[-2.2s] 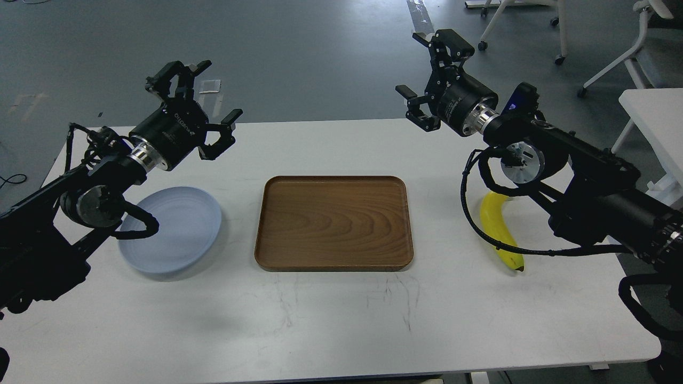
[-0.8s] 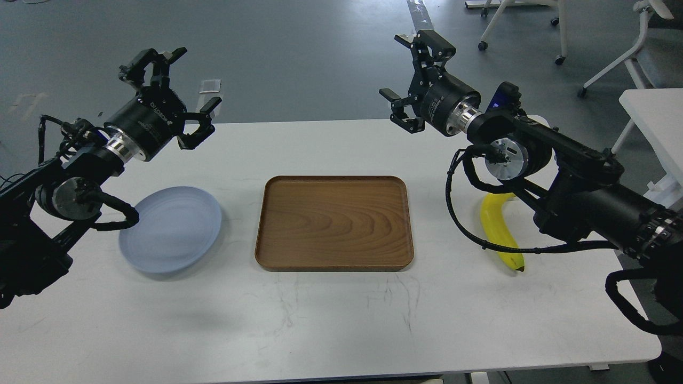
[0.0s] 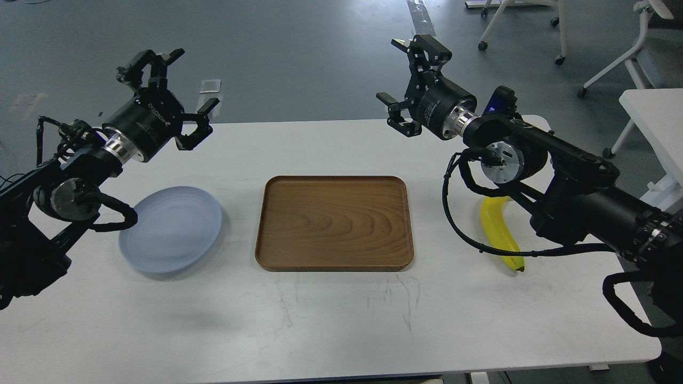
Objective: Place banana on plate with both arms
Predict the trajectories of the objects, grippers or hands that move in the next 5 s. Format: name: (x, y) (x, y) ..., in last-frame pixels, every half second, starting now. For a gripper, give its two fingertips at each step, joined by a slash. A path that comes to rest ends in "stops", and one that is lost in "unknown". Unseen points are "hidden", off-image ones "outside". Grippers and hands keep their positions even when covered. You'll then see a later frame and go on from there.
robot's left gripper: (176, 47)/(211, 92) (175, 50)/(210, 94) (166, 45)/(202, 90) (166, 45)/(201, 90) (163, 46)/(196, 92) (159, 47)/(193, 93) (166, 50)/(193, 96) (192, 65)/(171, 78) (177, 162)/(146, 162) (133, 204)/(103, 205) (136, 217)/(107, 218)
robot's right gripper: (396, 43)/(380, 92) (423, 39)/(407, 89) (422, 41)/(406, 90) (420, 44)/(404, 93) (415, 50)/(400, 99) (411, 53)/(396, 102) (412, 57)/(397, 105) (428, 57)/(409, 104) stops

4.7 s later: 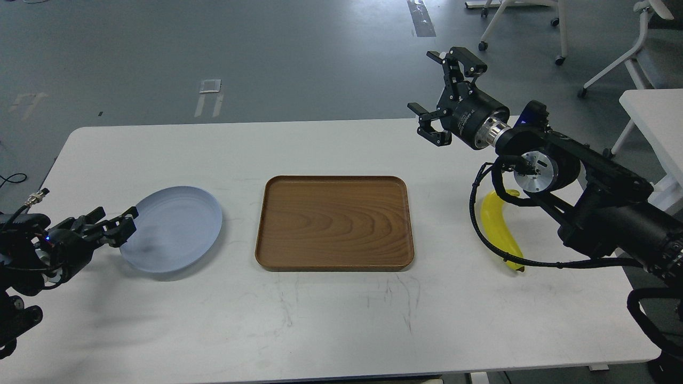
light blue plate: (171, 229) (171, 229) (163, 230) (166, 228) (187, 202) (273, 175) (346, 209) (335, 214) (331, 220) stops
robot's left gripper: (136, 209)/(107, 210) (130, 223)/(111, 224) (126, 234)/(126, 234) (127, 226)/(127, 226) (139, 186)/(139, 186) (250, 137)/(250, 137) (317, 179)/(317, 179) (302, 187)/(302, 187) (309, 184)/(280, 181) (273, 53)/(258, 82) (241, 32)/(260, 83)
robot's right gripper: (431, 54)/(412, 102) (430, 56)/(411, 103) (431, 58)/(413, 105) (432, 57)/(413, 104) (433, 54)/(414, 101) (433, 50)/(414, 98) (445, 43)/(424, 91) (448, 40)/(426, 88) (450, 41)/(429, 88) (438, 32)/(419, 82) (431, 45)/(420, 94)

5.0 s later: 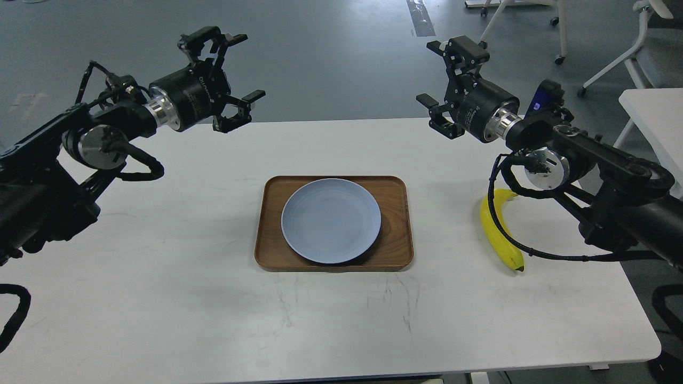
yellow banana: (499, 229) (499, 229) (499, 229) (499, 229) (499, 229) (495, 208) (467, 168) (400, 191) (346, 209) (336, 213) (332, 215)
robot's left gripper: (240, 32)/(260, 83) (219, 31)/(244, 82) (225, 47)/(249, 96) (231, 60)/(253, 108) (230, 67)/(252, 114) (227, 67)/(249, 114) (227, 68)/(248, 115) (222, 65)/(244, 112) (212, 65)/(235, 112) (200, 62)/(224, 109) (201, 63)/(225, 110)
robot's right gripper: (431, 45)/(420, 94) (437, 85)/(455, 111) (528, 128)/(559, 138) (498, 191)/(527, 199) (490, 205)/(517, 212) (487, 215)/(500, 217) (442, 157)/(452, 157) (345, 179)/(354, 173) (330, 214)/(338, 207) (309, 221)/(338, 198) (325, 154)/(359, 139)

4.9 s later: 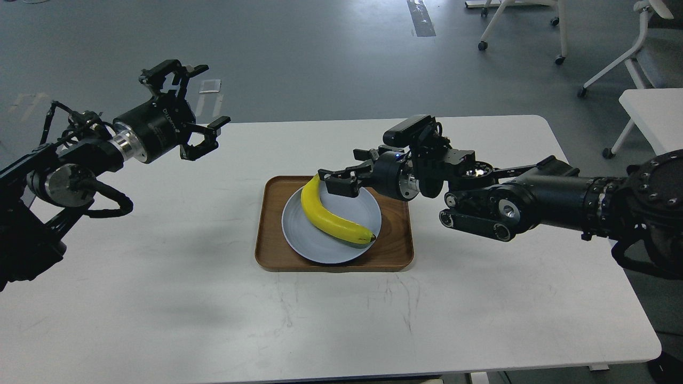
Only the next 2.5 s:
robot's left gripper: (201, 63)/(225, 110) (210, 72)/(235, 118) (209, 83)/(237, 126) (199, 75)/(228, 118) (196, 73)/(226, 116) unknown
robot's right gripper: (321, 180)/(353, 161) (377, 17)/(383, 63) (414, 30)/(396, 80) (423, 39)/(400, 88) (428, 42)/(405, 92) unknown

